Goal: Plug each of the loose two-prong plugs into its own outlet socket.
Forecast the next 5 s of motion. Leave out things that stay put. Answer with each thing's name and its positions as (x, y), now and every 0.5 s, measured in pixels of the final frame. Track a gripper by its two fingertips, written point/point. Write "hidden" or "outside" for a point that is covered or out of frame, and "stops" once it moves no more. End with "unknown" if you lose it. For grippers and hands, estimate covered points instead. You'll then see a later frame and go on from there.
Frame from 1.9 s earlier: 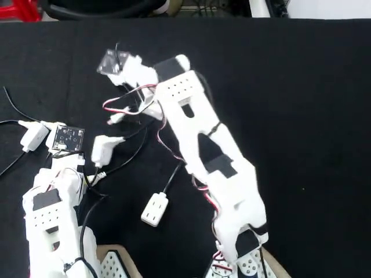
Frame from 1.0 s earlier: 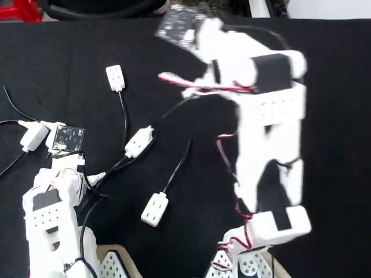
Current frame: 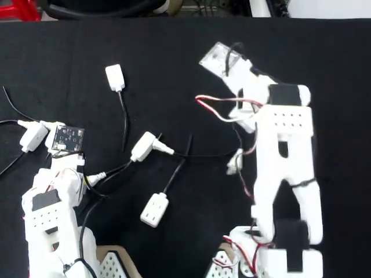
white two-prong plug: (235, 163) (234, 163) (234, 164) (231, 161) (217, 144) (203, 127) (183, 119) (158, 124) (144, 131) (139, 137) (133, 143)
white two-prong plug: (94, 179) (94, 179) (94, 179) (95, 179) (95, 179) (96, 179) (106, 177) (121, 175) (122, 174) hidden hidden
white outlet socket: (144, 147) (144, 147) (144, 147) (144, 146) (144, 146) (145, 146) (148, 140) (153, 132) stops
white two-prong plug: (163, 148) (163, 148) (163, 148) (163, 148) (163, 147) (163, 147) (163, 147) hidden (170, 130) stops
left gripper: (78, 173)/(86, 175) (78, 173)/(86, 175) (78, 173)/(86, 175) (78, 172)/(86, 175) (79, 172)/(87, 174) (79, 171)/(87, 173) (89, 163)/(98, 165) (106, 146)/(121, 148) (107, 136)/(130, 140) (105, 137)/(130, 144) (102, 138)/(130, 147)
right gripper: (234, 126)/(254, 130) (231, 143)/(248, 145) (229, 157)/(243, 159) (228, 158)/(237, 159) (213, 141)/(222, 141) (198, 124)/(207, 123) (176, 114)/(184, 111) (149, 117)/(157, 114) (136, 124)/(145, 122) (132, 133)/(142, 129) (129, 141)/(138, 137)

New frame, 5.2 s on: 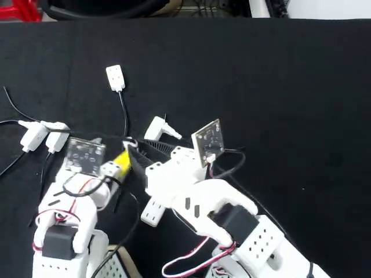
white two-prong plug: (131, 145) (141, 137) (162, 145) hidden (163, 148) (162, 146) (155, 139) (149, 135) (146, 144) (147, 150) (152, 166)
left gripper: (101, 138)/(130, 148) (101, 137)/(134, 145) (80, 143)/(112, 145) (64, 163)/(86, 166) (70, 170)/(89, 173) (72, 170)/(91, 173) (85, 171)/(102, 175) (98, 168)/(114, 174) (113, 151)/(131, 165) (116, 143)/(138, 155) (105, 139)/(135, 143)
right gripper: (128, 145)/(137, 140) (128, 155)/(134, 151) (162, 141)/(171, 137) (156, 138)/(171, 133) (156, 145)/(169, 140) (157, 144)/(166, 141) (148, 140)/(160, 134) (140, 137)/(154, 130) (134, 142)/(150, 138) (132, 146)/(147, 141) (136, 151)/(142, 145)

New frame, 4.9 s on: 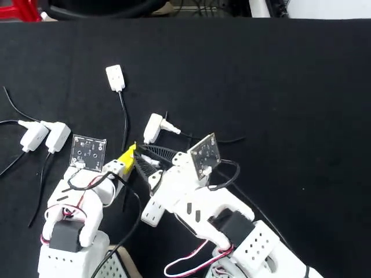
white two-prong plug: (151, 162) (155, 182) hidden hidden hidden hidden hidden hidden hidden hidden hidden
left gripper: (106, 140)/(136, 144) (101, 137)/(131, 139) (90, 151)/(113, 154) (80, 163)/(98, 167) stops
right gripper: (133, 151)/(139, 145) (148, 151)/(153, 146) (154, 160)/(159, 156) (159, 168)/(165, 164) (163, 169)/(169, 165) (190, 161)/(194, 156) (213, 180)/(217, 173) (218, 185)/(223, 176) (220, 187)/(228, 177) (220, 188)/(231, 179) (223, 186)/(231, 179)

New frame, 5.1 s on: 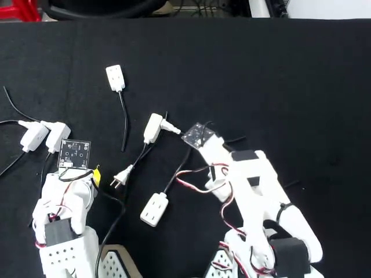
white two-prong plug: hidden hidden hidden hidden hidden hidden hidden (155, 109) (213, 144) hidden hidden
left gripper: (79, 163)/(98, 167) (79, 163)/(98, 167) (79, 161)/(100, 163) (73, 152)/(104, 147) (86, 151)/(118, 151) (99, 150)/(131, 154) (82, 155)/(108, 159) (97, 170)/(110, 174) stops
right gripper: (223, 185)/(231, 180) (224, 185)/(231, 180) (188, 167)/(194, 161) (133, 162)/(138, 155) (134, 159)/(140, 153) (136, 157)/(142, 151) (169, 143)/(176, 139) (146, 110)/(155, 105) (201, 136)/(210, 134) (218, 162)/(229, 159) (225, 173)/(236, 169)

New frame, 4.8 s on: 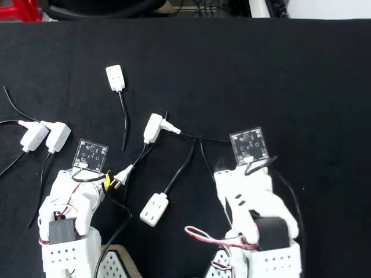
white two-prong plug: hidden hidden hidden (240, 198) (240, 198) (240, 198) hidden hidden hidden (146, 161) (148, 162)
white two-prong plug: (170, 127) (170, 127) (170, 127) (170, 127) (170, 127) (170, 126) (169, 125) (166, 122) (158, 116) (165, 118) (170, 120)
left gripper: (97, 169)/(108, 171) (97, 169)/(108, 171) (97, 169)/(108, 171) (97, 169)/(108, 171) (97, 169)/(108, 171) (97, 169)/(108, 171) (97, 169)/(108, 171) (97, 169)/(108, 171) (101, 168)/(113, 171) (98, 156)/(119, 160) (101, 147)/(128, 153)
right gripper: (220, 162)/(233, 159) (234, 189)/(241, 182) (238, 195)/(244, 187) (243, 201)/(246, 191) (245, 203)/(248, 193) (242, 196)/(245, 188) (232, 179)/(237, 174) (217, 153)/(225, 150) (167, 134)/(176, 130) (140, 154)/(149, 147) (141, 164)/(151, 156)

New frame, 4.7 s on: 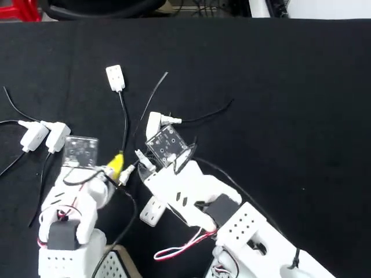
white two-prong plug: (146, 161) (150, 162) (154, 163) (158, 167) (161, 151) (146, 140) (143, 151) (143, 154) (145, 157) (161, 169) hidden
left gripper: (94, 148)/(122, 153) (106, 146)/(133, 153) (118, 143)/(144, 154) (126, 148)/(151, 161) (99, 152)/(128, 159) (120, 163)/(144, 174) (119, 153)/(143, 165) (112, 145)/(138, 155) (110, 144)/(136, 153) (94, 168)/(111, 173) (66, 173)/(78, 174)
right gripper: (139, 164)/(148, 156) (143, 164)/(152, 157) (148, 164)/(157, 157) (152, 166)/(161, 160) (150, 148)/(160, 143) (135, 137)/(145, 133) (133, 148)/(142, 143) (134, 152)/(143, 147) (137, 157)/(146, 151) (155, 171)/(163, 164) (147, 195)/(154, 189)

